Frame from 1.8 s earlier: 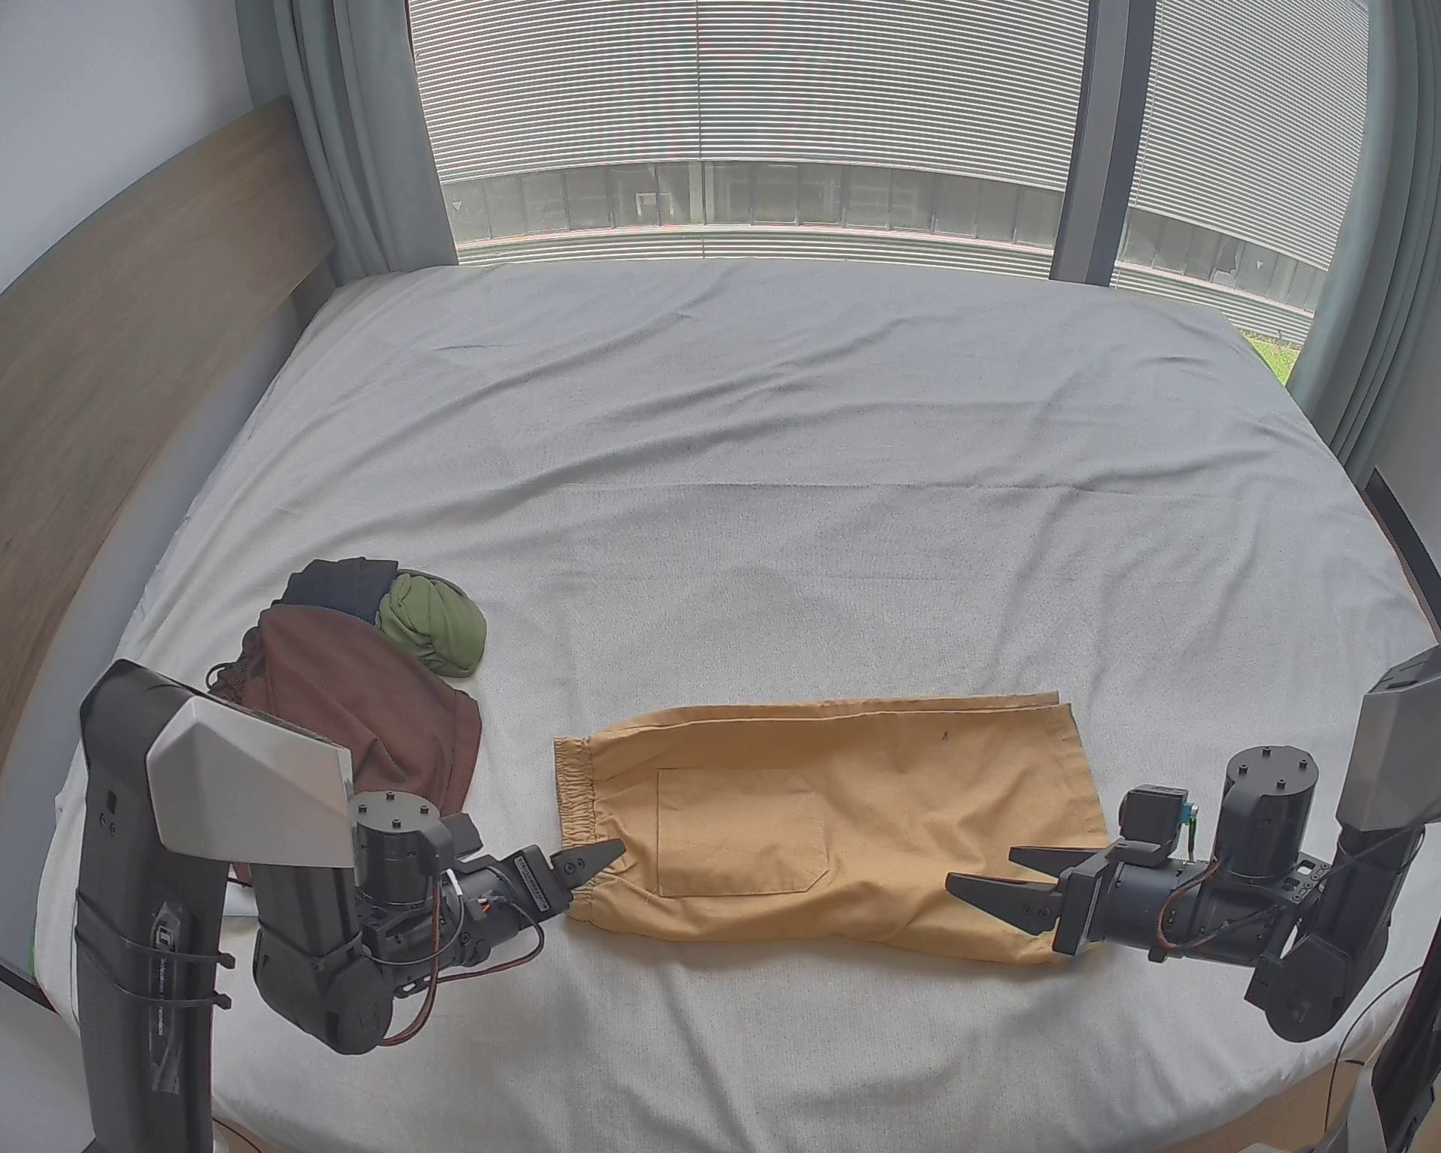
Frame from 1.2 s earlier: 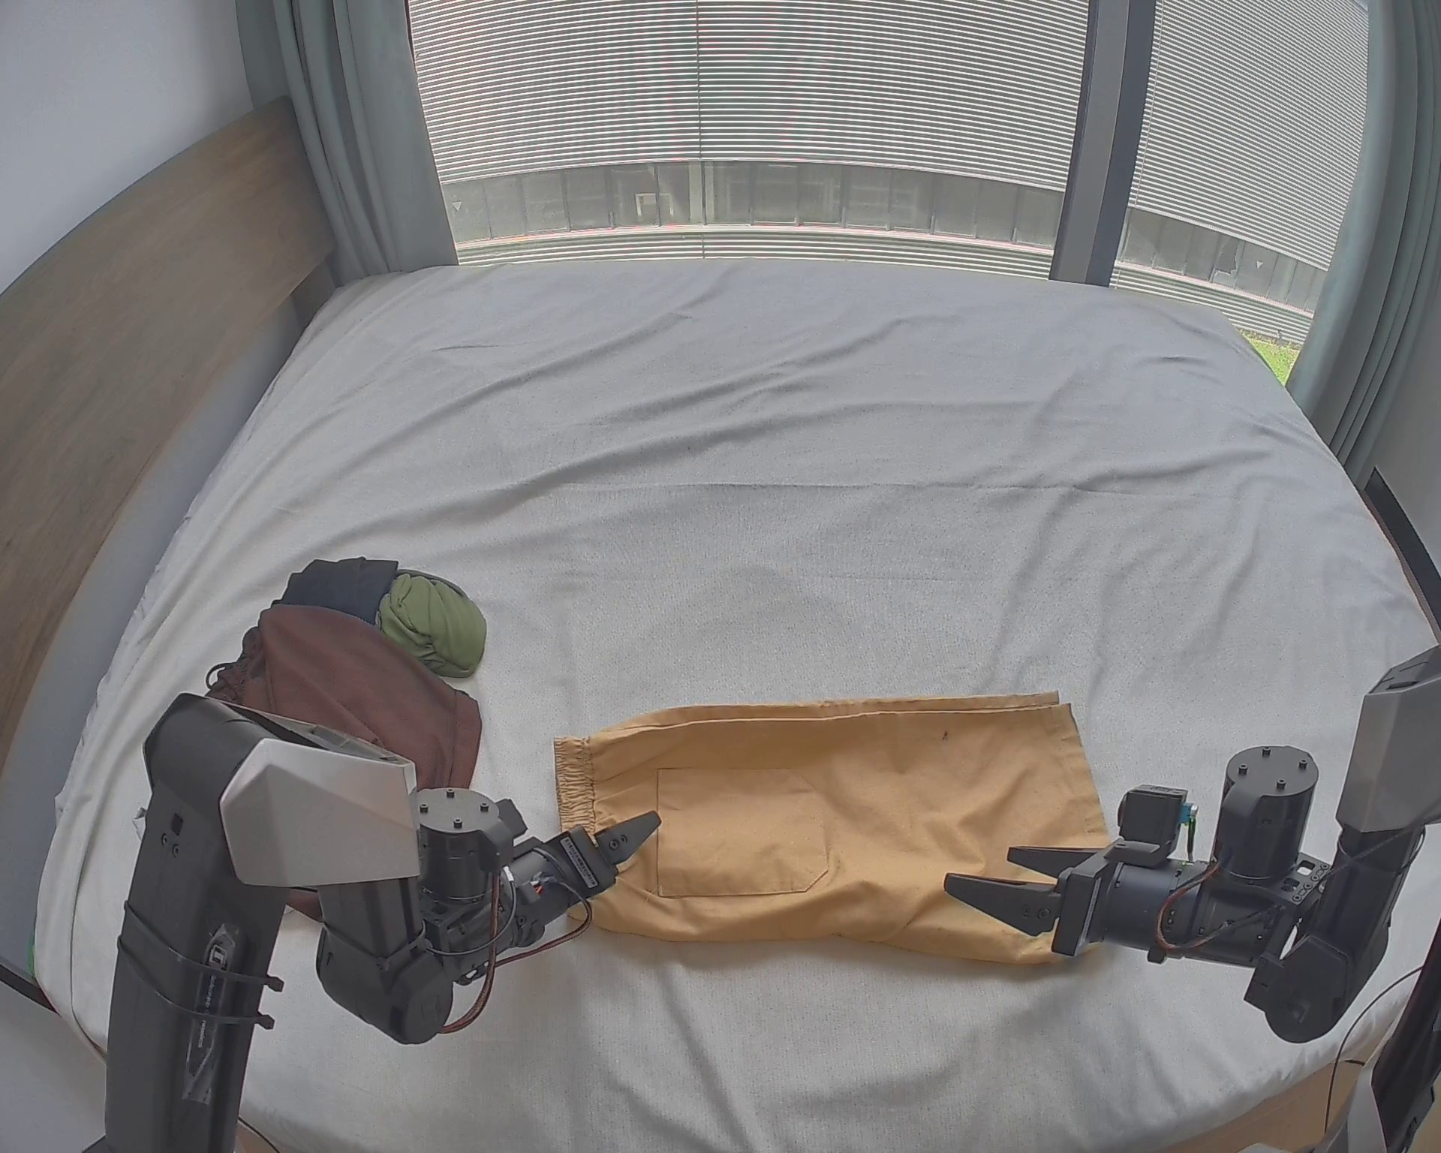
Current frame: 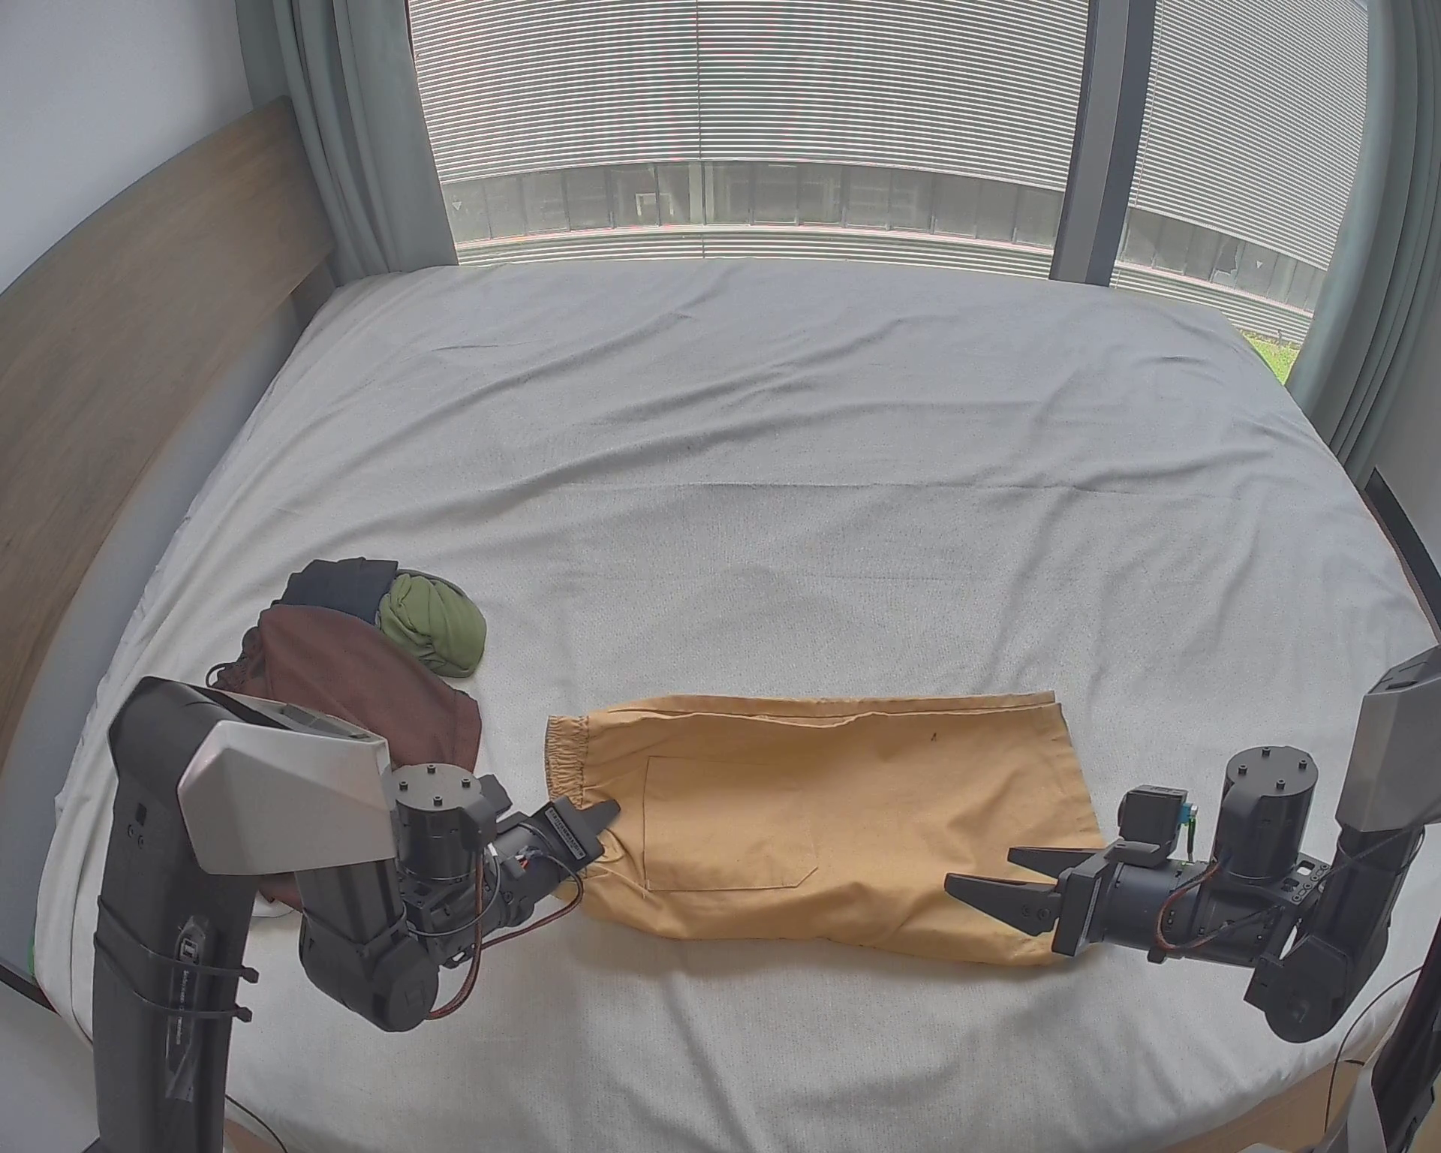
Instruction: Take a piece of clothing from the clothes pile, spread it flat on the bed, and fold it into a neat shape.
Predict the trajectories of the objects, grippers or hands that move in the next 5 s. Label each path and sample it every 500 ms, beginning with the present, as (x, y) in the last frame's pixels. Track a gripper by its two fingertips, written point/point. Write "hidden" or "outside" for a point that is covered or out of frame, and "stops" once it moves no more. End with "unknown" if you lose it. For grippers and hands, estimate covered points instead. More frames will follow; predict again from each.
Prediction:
tan shorts: (829, 824) (777, 831) (764, 834) (751, 837) (766, 838) (799, 838) (828, 836) (856, 833) (866, 836) stops
robot's left gripper: (604, 809)/(612, 804) (549, 809)/(556, 803) (489, 808)/(497, 802) (496, 792)/(503, 786) (581, 787)/(589, 782) (662, 771)/(670, 766) (725, 751)/(734, 745) (796, 764)/(804, 758) (855, 788)/(864, 783) (882, 804)/(892, 800) (890, 809)/(900, 805)
robot's right gripper: (951, 874)/(1014, 848) (952, 875)/(1015, 849) (949, 881)/(1011, 854) (948, 882)/(1012, 856) (952, 877)/(1014, 851) (955, 871)/(1018, 847) (964, 856)/(1026, 834) (983, 820)/(1043, 805) (998, 787)/(1057, 777) (1014, 757)/(1071, 753) (1016, 753)/(1072, 750)

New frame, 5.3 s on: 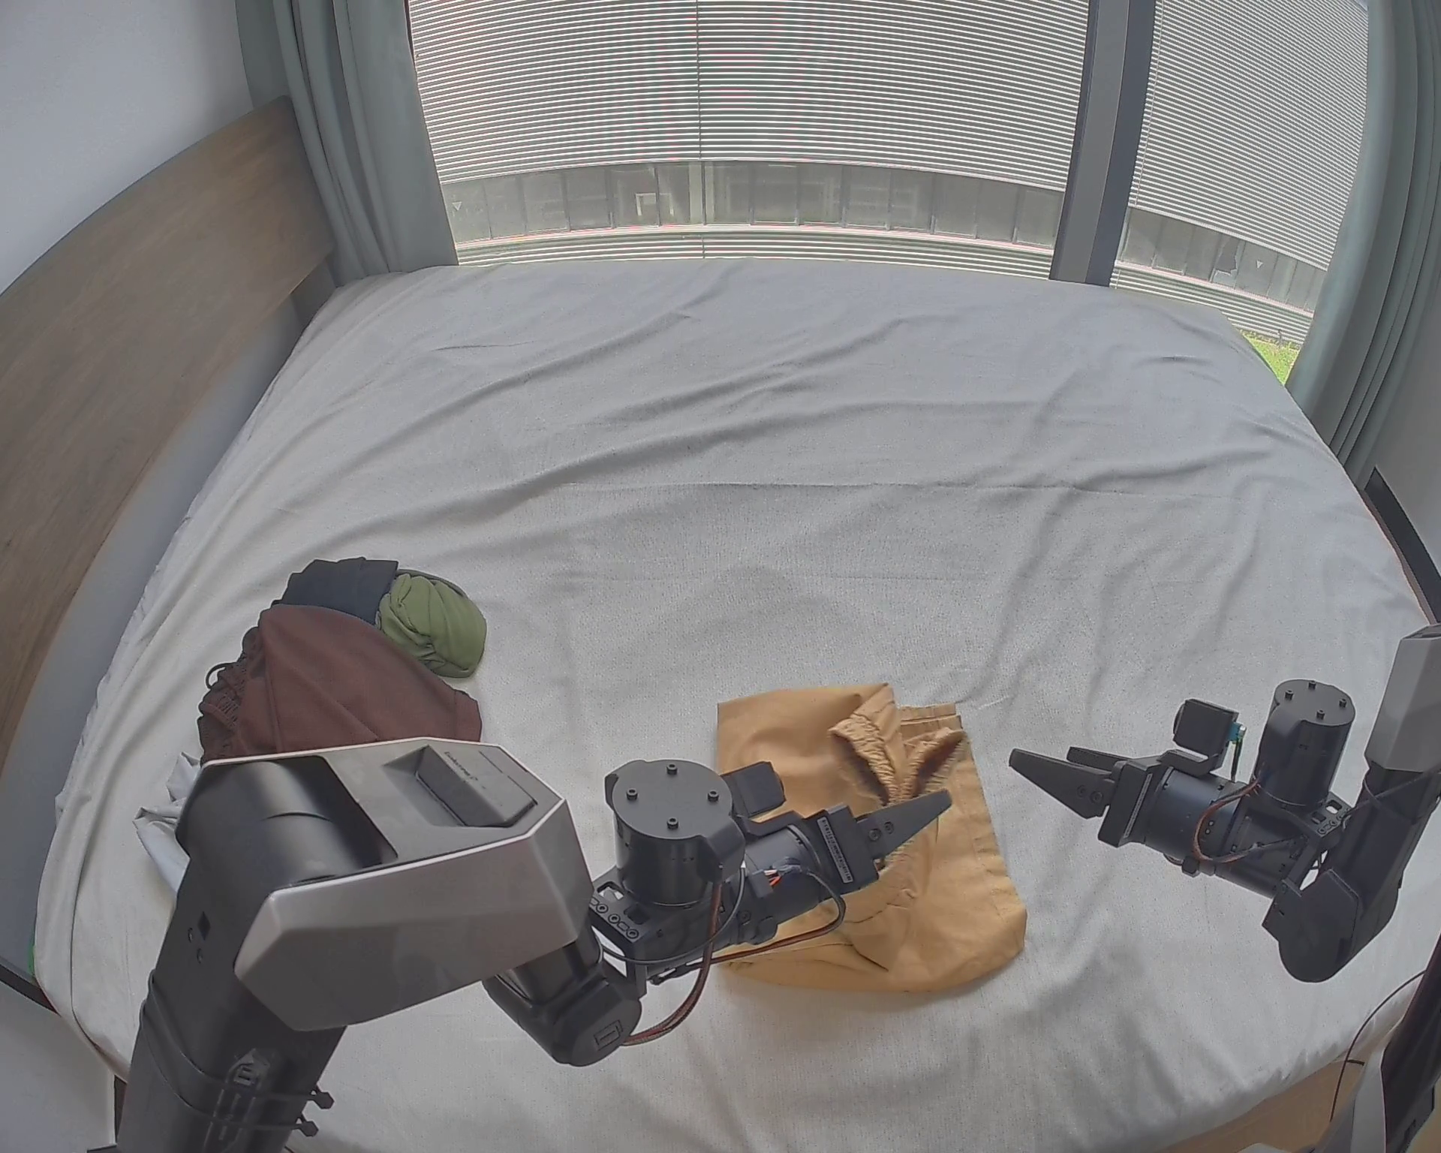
robot's left gripper: (883, 820)/(940, 797) (851, 817)/(927, 784) (736, 745)/(804, 703) (547, 718)/(597, 702) (493, 769)/(564, 815) (478, 839)/(553, 903) (481, 855)/(556, 924) (483, 861)/(558, 929) (484, 865)/(558, 934) stops
robot's right gripper: (1017, 751)/(1074, 748) (1019, 754)/(1075, 751) (1016, 761)/(1072, 757) (1011, 777)/(1067, 771) (1004, 812)/(1062, 805) (998, 897)/(1059, 890) (990, 925)/(1052, 918) (960, 925)/(1021, 924) (940, 911)/(998, 917) (922, 914)/(980, 920) (907, 907)/(966, 916)

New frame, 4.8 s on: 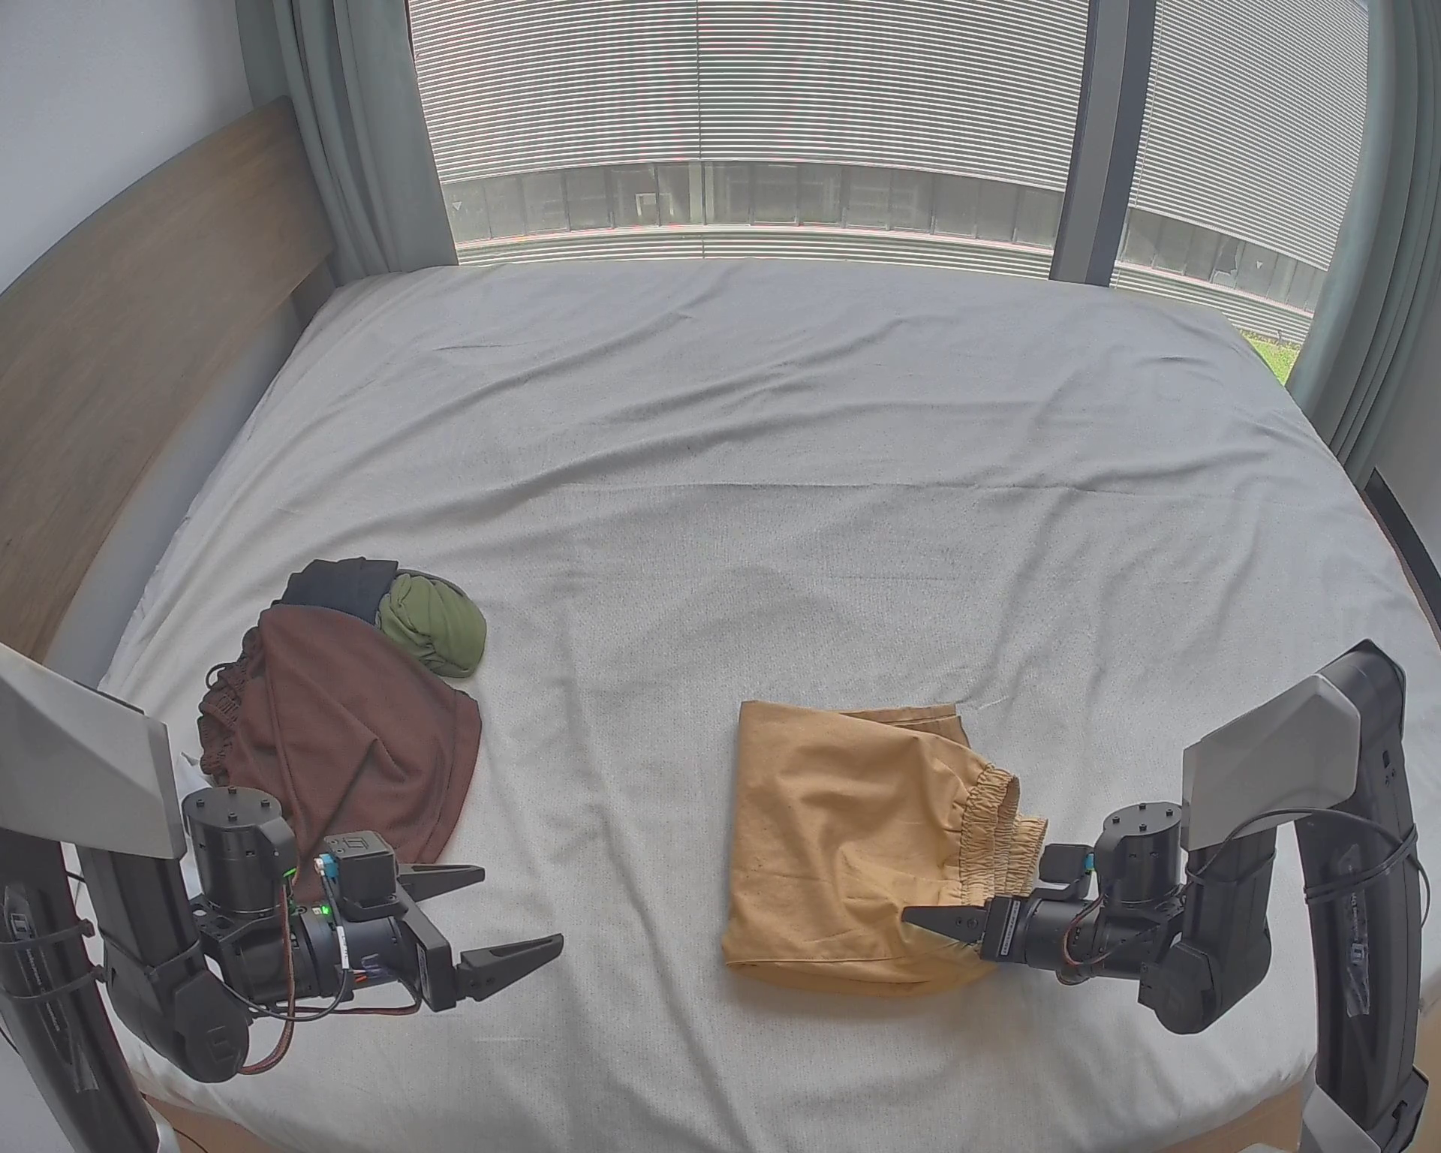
tan shorts: (876, 851) (872, 850) (869, 849) (859, 831) (848, 795) (834, 718) (810, 640) (779, 590) (763, 577) (752, 590) (771, 653)
robot's left gripper: (483, 871)/(557, 940) (483, 877)/(557, 947) (481, 878)/(554, 948) (477, 883)/(551, 954) (475, 879)/(550, 952) (478, 883)/(553, 956) (481, 888)/(555, 960) (483, 890)/(557, 962) stops
robot's right gripper: (908, 908)/(968, 916) (933, 913)/(944, 915) (931, 909)/(945, 911) (910, 869)/(924, 871) (892, 791)/(905, 794) (881, 684)/(891, 688) (850, 573)/(859, 579) (810, 523)/(820, 531) (790, 497)/(801, 505) (773, 533)/(785, 539) (823, 672)/(835, 674)

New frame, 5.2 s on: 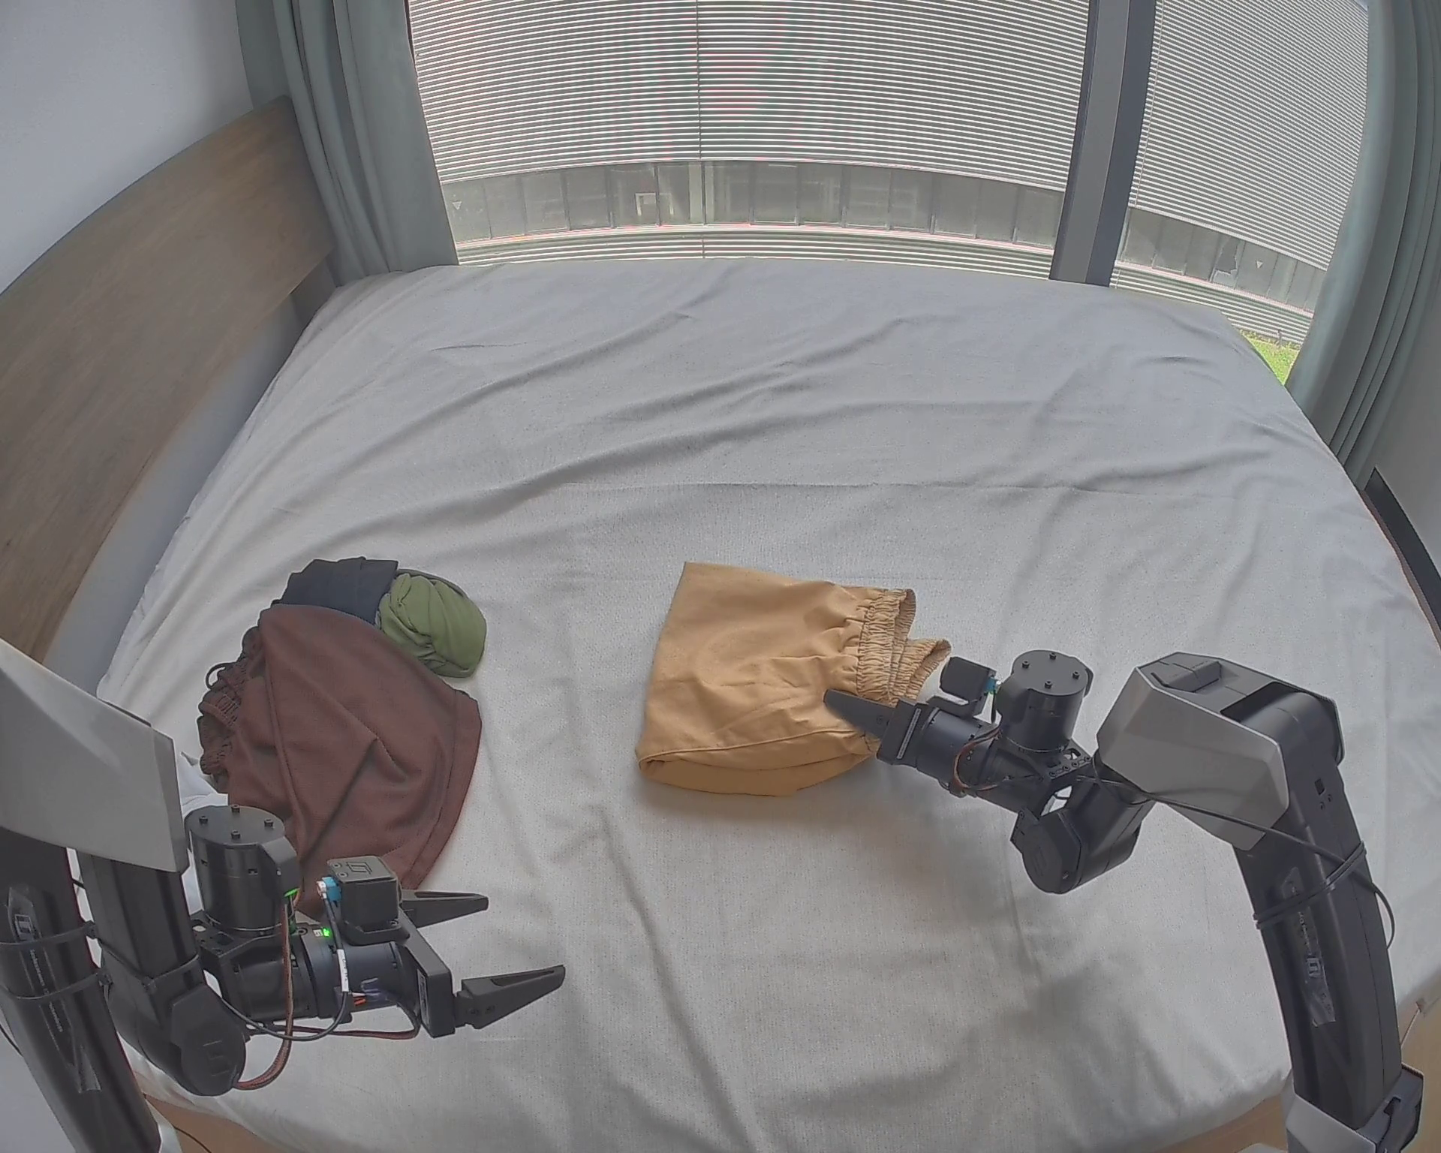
robot's left gripper: (486, 902)/(558, 972) (485, 901)/(558, 971) (486, 897)/(559, 968) (484, 896)/(557, 967) (484, 896)/(557, 967) (482, 891)/(556, 962) (482, 892)/(555, 963) (485, 867)/(557, 944) (415, 748)/(491, 853) (310, 781)/(388, 894) (243, 918)/(315, 1054)
robot's right gripper: (832, 690)/(843, 692) (836, 692)/(871, 698) (910, 639)/(956, 652) (831, 618)/(880, 624) (812, 635)/(863, 640) (814, 650)/(865, 655) (824, 681)/(876, 688) (855, 595)/(909, 606) (1091, 566)/(1136, 562) (1305, 688)/(1326, 647) (1367, 890)/(1393, 803)

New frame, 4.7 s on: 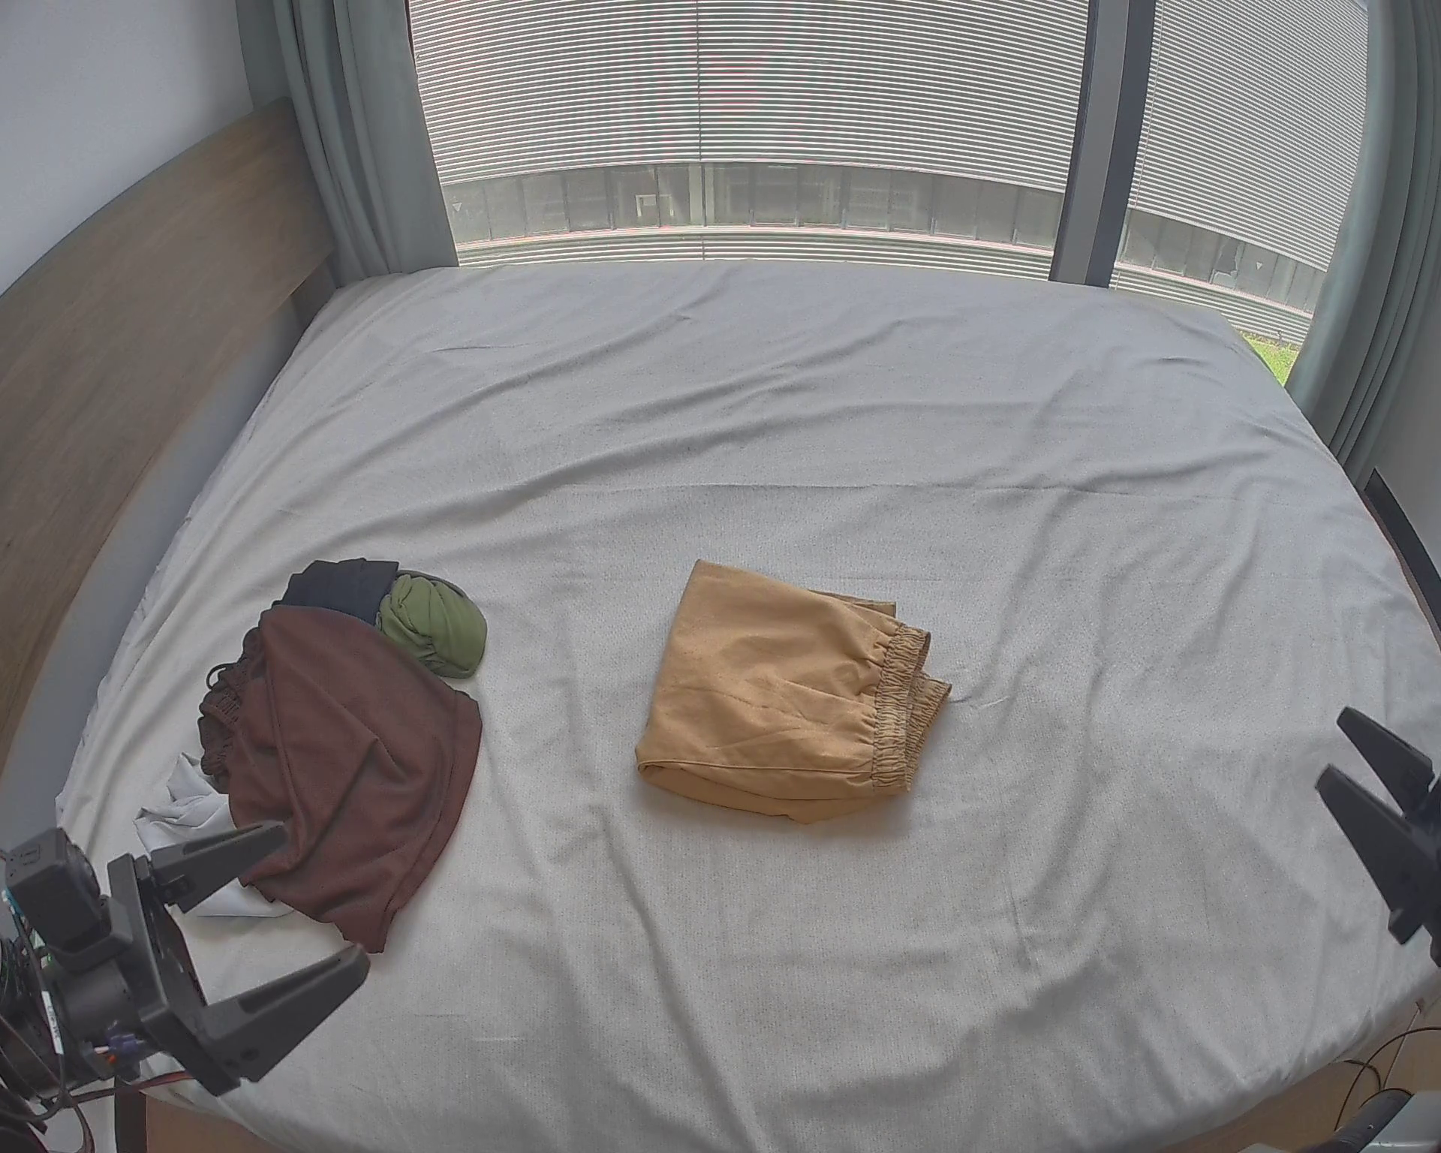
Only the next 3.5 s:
robot's left gripper: (278, 827)/(353, 951) (225, 982)/(299, 1124) (184, 1025)/outside (110, 973)/(198, 1056) (74, 960)/(162, 1025) stops
robot's right gripper: (1335, 765)/(1352, 708) (1359, 972)/(1397, 873) (1377, 949)/(1435, 894) (1388, 932)/outside (1389, 931)/outside (1384, 937)/outside (1385, 936)/outside (1362, 958)/(1437, 907)

